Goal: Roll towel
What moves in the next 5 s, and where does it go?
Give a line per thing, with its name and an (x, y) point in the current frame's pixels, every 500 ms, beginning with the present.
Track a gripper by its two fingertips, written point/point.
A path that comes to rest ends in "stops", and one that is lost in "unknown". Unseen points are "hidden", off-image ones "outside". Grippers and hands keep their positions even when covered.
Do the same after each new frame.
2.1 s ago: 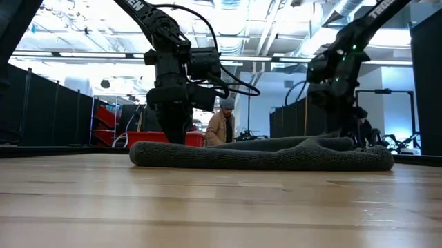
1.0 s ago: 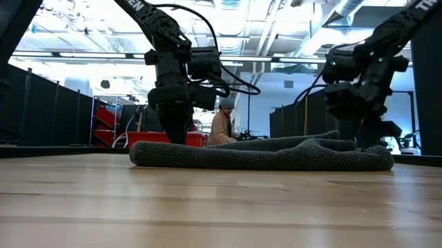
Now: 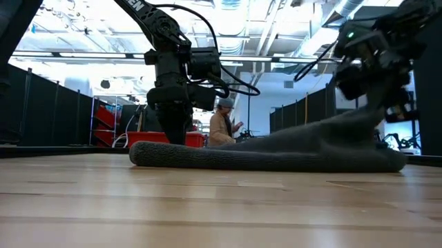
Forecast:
dark grey towel: (287, 149) (319, 149) (318, 152) (318, 152) (312, 154) (305, 156) (299, 157) (294, 158) (294, 159) stops
robot's left gripper: (181, 155)/(180, 155) (182, 155)/(181, 155) (180, 155)/(179, 155) (196, 138)/(194, 136) (160, 158)/(158, 156) (144, 165)/(141, 163) (172, 139)/(171, 137) (194, 100)/(194, 98) (215, 157)/(216, 157) (213, 159)/(214, 159) (189, 87)/(187, 86)
robot's right gripper: (371, 120)/(371, 121) (398, 129)/(398, 129) (404, 126)/(409, 132) (327, 146)/(331, 148) (332, 169)/(335, 170) (321, 145)/(325, 146) (341, 123)/(342, 125) (368, 152)/(369, 155) (376, 159)/(377, 162) (424, 175)/(424, 179) (372, 125)/(369, 131)

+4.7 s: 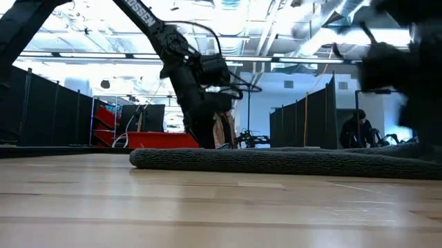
dark grey towel: (297, 161) (297, 161) (297, 161) (297, 161) (295, 162) (291, 164) (267, 167) (256, 137) (278, 115) (289, 125) (296, 146)
robot's left gripper: (214, 151)/(215, 151) (162, 50)/(158, 47) (169, 92)/(158, 91) (166, 130)/(153, 132) (160, 167)/(149, 172) (145, 171)/(145, 171) (66, 180)/(65, 180) (67, 118)/(66, 118) (116, 108)/(116, 108) (122, 103)/(122, 103) (159, 123)/(159, 123)
robot's right gripper: (409, 154)/(407, 159) (346, 96)/(341, 104) (362, 120)/(349, 128) (400, 160)/(382, 156) outside/(416, 191) (436, 204)/(434, 203) outside outside outside outside outside

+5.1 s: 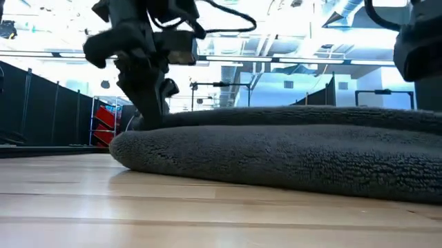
dark grey towel: (297, 151) (298, 151) (298, 150) (298, 149) (275, 165) (267, 172) (266, 173) (266, 173) (263, 171) (264, 170) (269, 173)
robot's left gripper: (161, 132)/(161, 132) (160, 145)/(155, 144) (165, 112)/(160, 108) (174, 114)/(169, 109) (175, 115)/(170, 110) (137, 117)/(125, 110) (138, 122)/(122, 115) (111, 157)/(94, 151) (67, 167)/(39, 164) (184, 105)/(181, 99) (223, 142)/(224, 140)
robot's right gripper: outside outside outside outside outside outside outside (427, 175)/(421, 176) (397, 189)/(396, 189) (394, 98)/(389, 116) outside

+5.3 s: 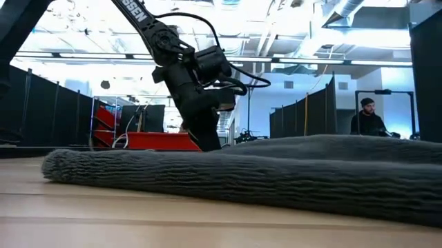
robot's left gripper: (213, 169)/(214, 167) (217, 114)/(216, 106) (160, 118)/(150, 110) (146, 174)/(135, 172) (154, 151)/(148, 148) (180, 106)/(171, 102) (162, 118)/(148, 117) (136, 112)/(109, 103) (118, 145)/(88, 144) (122, 176)/(90, 184) (140, 178)/(124, 186)
robot's right gripper: outside outside (354, 164)/(352, 163) (349, 184)/(349, 184) (336, 157)/(333, 162) outside outside outside outside outside outside

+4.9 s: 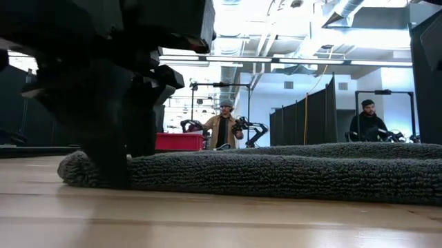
dark grey towel: (266, 173) (265, 152) (266, 116) (290, 114) (300, 138) (300, 155) (304, 154) (304, 156) (302, 161) (298, 162) (269, 162)
robot's left gripper: (145, 170)/(122, 180) (88, 164)/(87, 164) (123, 87)/(123, 87) (157, 100)/(156, 100) (195, 108)/(195, 108) (201, 136)/(201, 136) (220, 128)/(215, 127) (210, 117)/(200, 111) (204, 155)/(197, 153) (179, 173)/(175, 171) (129, 164)/(123, 160)
robot's right gripper: outside outside outside outside outside outside outside outside outside outside (428, 206)/(405, 197)

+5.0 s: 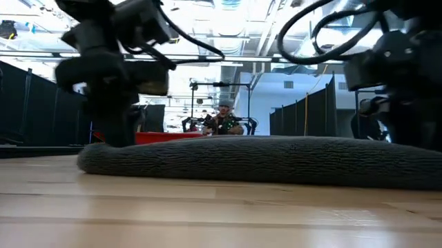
dark grey towel: (269, 162) (249, 159) (249, 159) (249, 159) (250, 159) (243, 159) (242, 158) (223, 158) (218, 160) stops
robot's left gripper: (129, 164)/(123, 160) (114, 136)/(102, 128) (141, 58)/(126, 48) (148, 135)/(134, 143) (152, 142)/(141, 151) (130, 169)/(122, 182) (128, 173)/(127, 174) (107, 158)/(104, 160) (92, 162)/(73, 171) (87, 136)/(62, 146) (107, 163)/(89, 183)
robot's right gripper: (428, 206)/(405, 197) (401, 145)/(380, 145) outside outside outside outside/(423, 186) (422, 200)/(421, 199) outside outside/(429, 195) (436, 162)/(404, 149) (434, 192)/(401, 177)

